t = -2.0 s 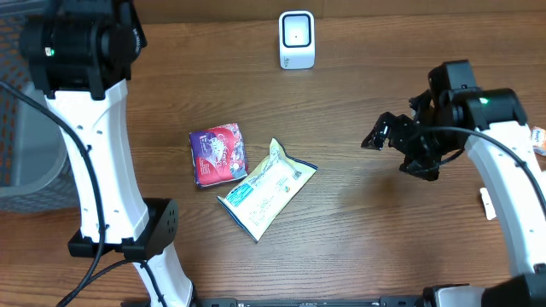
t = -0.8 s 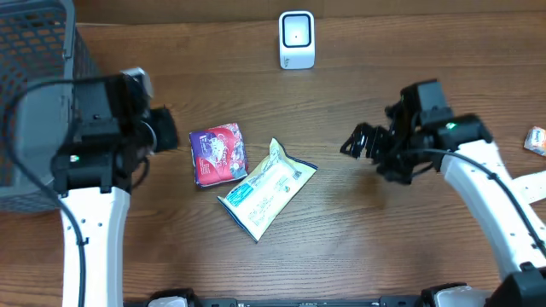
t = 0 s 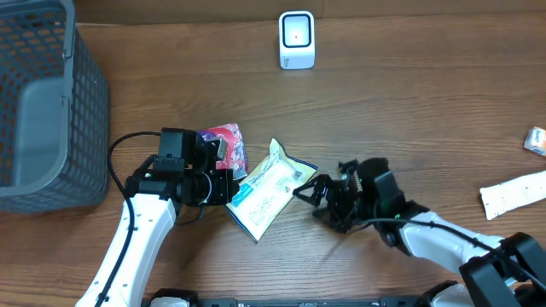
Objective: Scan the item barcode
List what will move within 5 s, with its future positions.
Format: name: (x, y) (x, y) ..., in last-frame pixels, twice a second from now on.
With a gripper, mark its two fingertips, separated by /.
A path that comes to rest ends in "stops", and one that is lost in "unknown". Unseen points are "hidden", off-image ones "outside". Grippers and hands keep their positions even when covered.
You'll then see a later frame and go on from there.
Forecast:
pale yellow snack bag: (268, 189) (268, 189) (265, 184) (289, 181) (305, 177) (315, 175) (317, 174) (317, 174) (299, 183) (311, 162) (330, 156)
robot's left gripper: (235, 188)/(235, 188) (227, 187)/(228, 187) (225, 187)/(226, 187) (223, 188)/(227, 187) (223, 185)/(228, 184) (208, 180)/(244, 173) (208, 174)/(245, 167) (208, 177)/(245, 170) (208, 178)/(244, 171) (208, 175)/(245, 166) (270, 119)/(271, 119)
robot's right gripper: (293, 195)/(312, 213) (276, 202)/(294, 226) (269, 200)/(271, 202) (290, 189)/(290, 189) (331, 173)/(338, 174) (360, 180)/(382, 201) (344, 173)/(367, 185) (315, 178)/(332, 187) (314, 205)/(314, 205) (335, 169)/(335, 169) (351, 174)/(351, 174)

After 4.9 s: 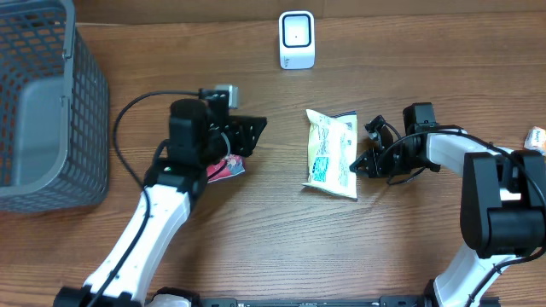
pale yellow snack bag: (332, 154) (325, 163) (327, 168) (325, 172) (323, 176) (322, 176) (322, 176) (322, 176) (322, 176) (326, 176) (337, 178)
robot's left gripper: (256, 120)/(262, 120) (296, 127)/(296, 127) (308, 139)/(308, 139) (317, 136)/(317, 136) (311, 160)/(311, 160) (304, 162)/(304, 162) (303, 160)/(303, 160) (300, 155)/(300, 155) (299, 155)/(299, 155) (292, 151)/(292, 151) (289, 134)/(289, 134)
robot's right gripper: (351, 170)/(351, 170) (345, 181)/(345, 181) (347, 187)/(347, 187) (345, 190)/(345, 190) (343, 191)/(344, 191) (344, 172)/(376, 170) (344, 158)/(378, 172) (326, 206)/(360, 214) (320, 207)/(320, 207) (292, 195)/(292, 195) (313, 228)/(313, 228)

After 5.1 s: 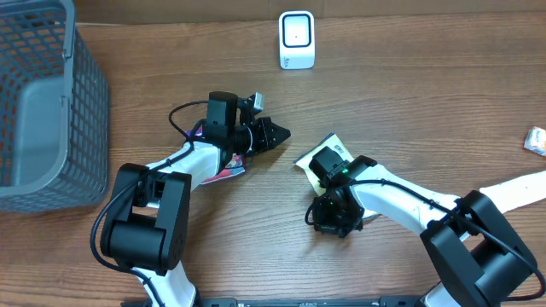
pale yellow snack bag: (340, 178) (347, 173) (350, 170) (351, 170) (351, 170) (351, 170) (351, 170) (351, 170) (349, 166) (343, 157) (339, 160)
robot's left gripper: (288, 134)/(288, 134) (287, 134)/(287, 134) (285, 133)/(285, 133) (271, 135)/(271, 135) (271, 137)/(271, 137) (271, 137)/(271, 137) (271, 141)/(271, 141) (270, 144)/(270, 144) (270, 146)/(270, 146) stops
robot's right gripper: (325, 234)/(325, 234) (338, 200)/(338, 200) (313, 196)/(357, 202) (341, 180)/(373, 210) (345, 176)/(386, 179) (348, 184)/(389, 197) (372, 180)/(398, 214) (369, 182)/(382, 216) (374, 170)/(376, 202) (365, 189)/(365, 189) (361, 180)/(361, 180)

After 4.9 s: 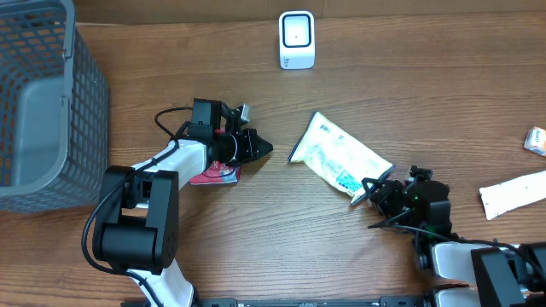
pale yellow snack bag: (340, 158) (337, 165) (334, 172) (334, 184) (338, 186) (339, 187) (339, 188) (341, 192) (340, 194) (339, 193) (338, 189)
robot's left gripper: (270, 148)/(270, 148) (269, 149)/(270, 148) (268, 149)/(269, 148) (263, 151)/(279, 145) (280, 134)/(283, 134) (313, 146)/(313, 146) (331, 174)/(331, 174) (324, 192)/(324, 192) stops
robot's right gripper: (364, 182)/(364, 182) (359, 160)/(359, 160) (361, 156)/(361, 156) (372, 189)/(372, 189) (376, 189)/(376, 189) (376, 189)/(376, 189) (376, 189)/(376, 189) (376, 189)/(376, 189) (356, 192)/(375, 205) (355, 190)/(360, 196) (355, 186)/(355, 186)

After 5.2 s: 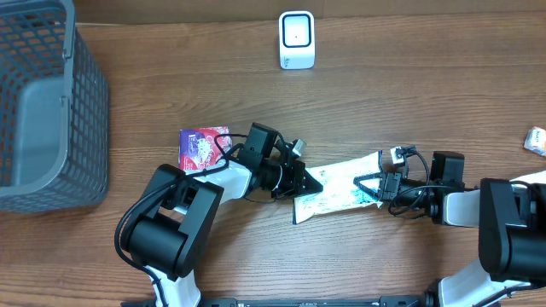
pale yellow snack bag: (338, 188) (344, 167) (349, 139) (349, 135) (348, 136) (347, 136) (351, 133) (356, 130) (358, 126) (358, 123) (360, 93)
robot's left gripper: (320, 190)/(320, 190) (274, 144)/(278, 143) (238, 117)/(247, 115) (241, 115)/(244, 114) (273, 40)/(273, 40) (332, 76)/(332, 76) (325, 119)/(325, 119) (290, 121)/(290, 121) (257, 121)/(257, 121) (250, 122)/(250, 122) (245, 122)/(245, 122)
robot's right gripper: (355, 182)/(355, 182) (358, 177)/(358, 177) (373, 128)/(373, 128) (376, 124)/(376, 124) (374, 126)/(374, 126) (374, 125)/(374, 125) (374, 124)/(374, 124) (381, 120)/(381, 120) (385, 114)/(385, 114) (386, 112)/(386, 112) (390, 91)/(390, 91)

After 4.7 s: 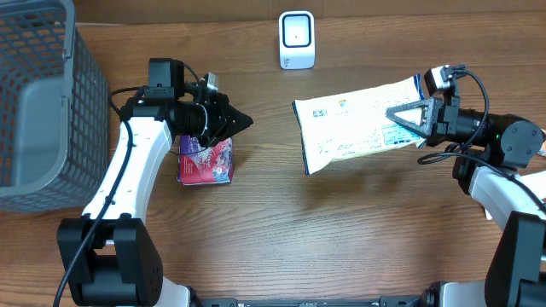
pale yellow snack bag: (358, 123) (361, 72) hidden hidden (321, 10) (307, 26) (304, 31) (302, 37) (300, 43) (338, 30) (436, 76)
robot's left gripper: (249, 122)/(249, 122) (241, 121)/(241, 121) (233, 120)/(233, 120) (224, 121)/(224, 121) (205, 122)/(206, 122) (203, 124)/(203, 124) (202, 125)/(203, 125) (202, 125)/(203, 125) (202, 125)/(202, 125) (202, 128)/(203, 128) (218, 133)/(218, 133)
robot's right gripper: (386, 112)/(386, 112) (385, 61)/(385, 61) (408, 9)/(408, 9) (352, 12)/(353, 12) (315, 22)/(315, 22) (305, 30)/(305, 30) (295, 47)/(295, 47) (295, 48)/(295, 48) (296, 58)/(296, 58) (316, 40)/(316, 40) (481, 82)/(481, 82)

